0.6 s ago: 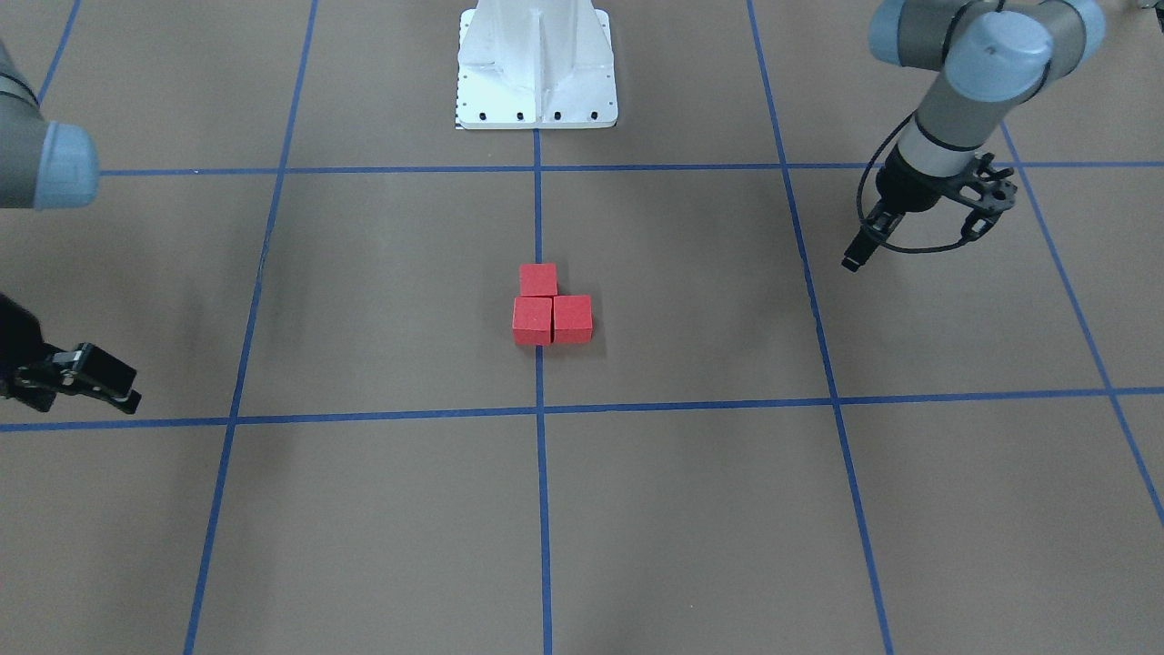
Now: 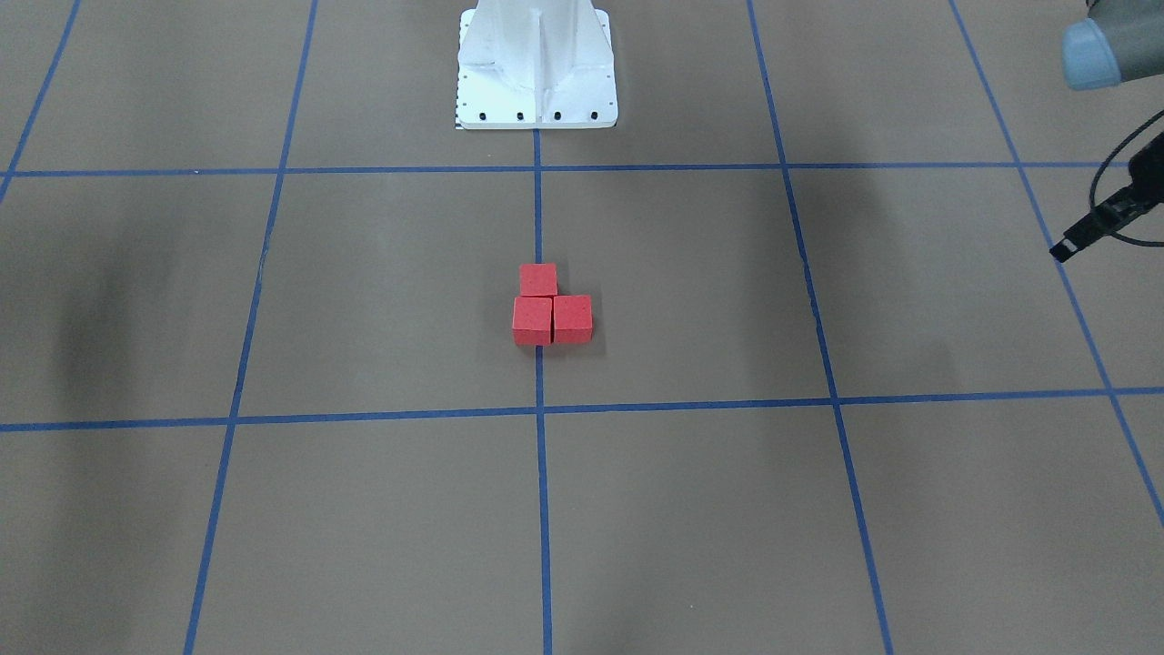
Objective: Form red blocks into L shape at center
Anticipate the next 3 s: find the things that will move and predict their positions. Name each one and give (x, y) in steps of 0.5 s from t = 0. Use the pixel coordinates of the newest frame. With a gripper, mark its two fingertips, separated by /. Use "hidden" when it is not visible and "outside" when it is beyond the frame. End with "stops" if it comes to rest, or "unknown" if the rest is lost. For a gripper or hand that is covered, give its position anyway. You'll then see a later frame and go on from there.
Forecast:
robot's left gripper: (1091, 233)/(1049, 258) outside outside outside outside stops

